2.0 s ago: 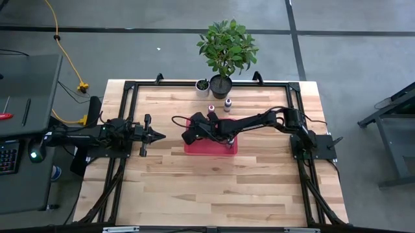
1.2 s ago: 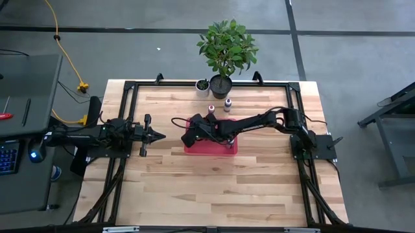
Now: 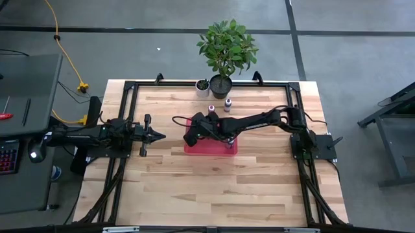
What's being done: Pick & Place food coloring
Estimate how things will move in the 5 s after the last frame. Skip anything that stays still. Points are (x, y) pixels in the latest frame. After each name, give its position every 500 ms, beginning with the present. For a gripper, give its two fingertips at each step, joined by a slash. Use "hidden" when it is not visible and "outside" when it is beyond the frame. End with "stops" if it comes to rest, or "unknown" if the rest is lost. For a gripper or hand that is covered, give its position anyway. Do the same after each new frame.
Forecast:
robot's right gripper: (189, 130)/(197, 123) (191, 127)/(199, 120) (194, 127)/(202, 120) (210, 119)/(219, 113) (205, 113)/(214, 109) (202, 108)/(212, 104) (204, 111)/(215, 107) (203, 114)/(213, 110) (207, 111)/(217, 106) (207, 106)/(216, 101) (209, 108)/(218, 104)

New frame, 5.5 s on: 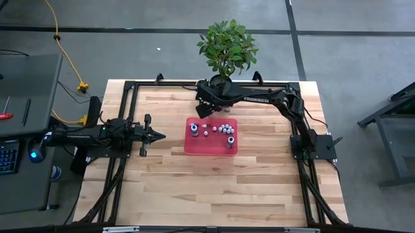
robot's right gripper: (208, 110)/(218, 105) (206, 111)/(215, 106) (208, 110)/(215, 106) (208, 110)/(214, 107) (210, 109)/(214, 107) (210, 110)/(214, 108) (208, 110)/(212, 108) (204, 109)/(208, 107) (203, 108)/(207, 106) (200, 103)/(204, 101) (200, 103)/(204, 101)

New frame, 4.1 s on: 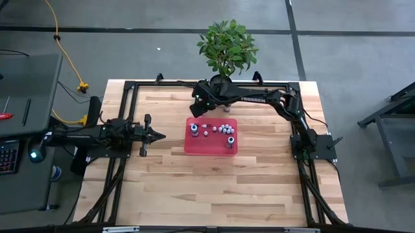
robot's right gripper: (202, 108)/(206, 106) (199, 102)/(203, 100) (199, 106)/(203, 103) (198, 122)/(201, 119) (202, 136)/(206, 132) (196, 141)/(199, 137) (194, 140)/(196, 136) (192, 139)/(194, 135) stops

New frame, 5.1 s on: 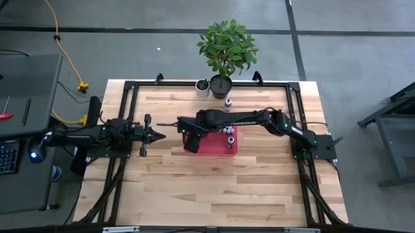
robot's right gripper: (192, 137)/(195, 131) (195, 127)/(199, 123) (213, 112)/(219, 109) (217, 109)/(229, 104) (222, 111)/(235, 107) (221, 108)/(233, 106) (220, 104)/(232, 102) (221, 103)/(233, 101) (223, 104)/(231, 102) (224, 104)/(229, 102) (222, 103)/(227, 101)

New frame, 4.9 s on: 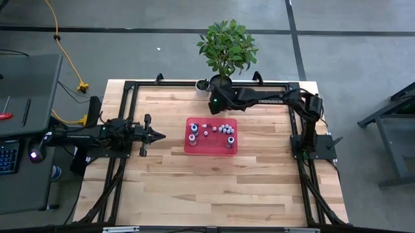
robot's right gripper: (222, 103)/(226, 102) (219, 100)/(224, 98) (210, 110)/(215, 106) (214, 136)/(219, 133) (211, 135)/(216, 133) (216, 133)/(221, 130) (218, 137)/(224, 132) (215, 132)/(225, 123) (241, 123)/(250, 117) (250, 124)/(251, 123) (254, 122)/(254, 122)

